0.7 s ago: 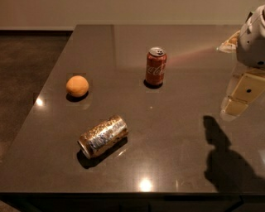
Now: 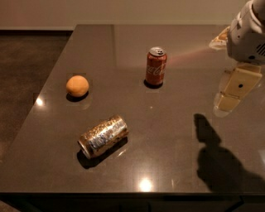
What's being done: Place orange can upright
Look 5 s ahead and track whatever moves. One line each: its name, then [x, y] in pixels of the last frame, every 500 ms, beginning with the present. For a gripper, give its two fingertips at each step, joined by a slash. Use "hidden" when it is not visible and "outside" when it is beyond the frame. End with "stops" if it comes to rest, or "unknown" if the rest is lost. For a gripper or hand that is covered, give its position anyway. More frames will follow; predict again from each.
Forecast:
orange patterned can: [103, 137] [103, 137] [102, 136] [104, 138] [103, 137] [103, 137] [104, 138] [103, 137] [106, 138] [110, 135] [115, 122]
robot gripper: [219, 113]/[211, 46] [198, 115]/[183, 46] [177, 125]/[152, 53] [158, 138]/[129, 66] [143, 151]/[112, 82] [129, 164]/[100, 100] [121, 173]/[92, 116] [113, 174]/[89, 124] [107, 168]/[91, 130] [104, 156]/[96, 131] [106, 141]/[99, 117]

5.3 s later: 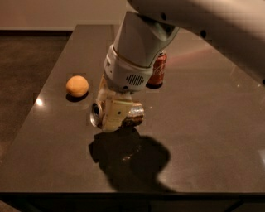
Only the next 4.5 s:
orange patterned can: [117, 115] [121, 107] [125, 102] [127, 102] [127, 103] [126, 104] [126, 106] [125, 107] [125, 109] [126, 111]
robot gripper: [107, 131]/[101, 108] [109, 118]/[106, 97] [112, 109]/[112, 88] [115, 106]/[116, 85] [116, 106]/[118, 84] [115, 107]/[119, 85] [116, 106]/[122, 86] [116, 108]/[122, 87] [116, 110]/[123, 89] [117, 112]/[123, 91]

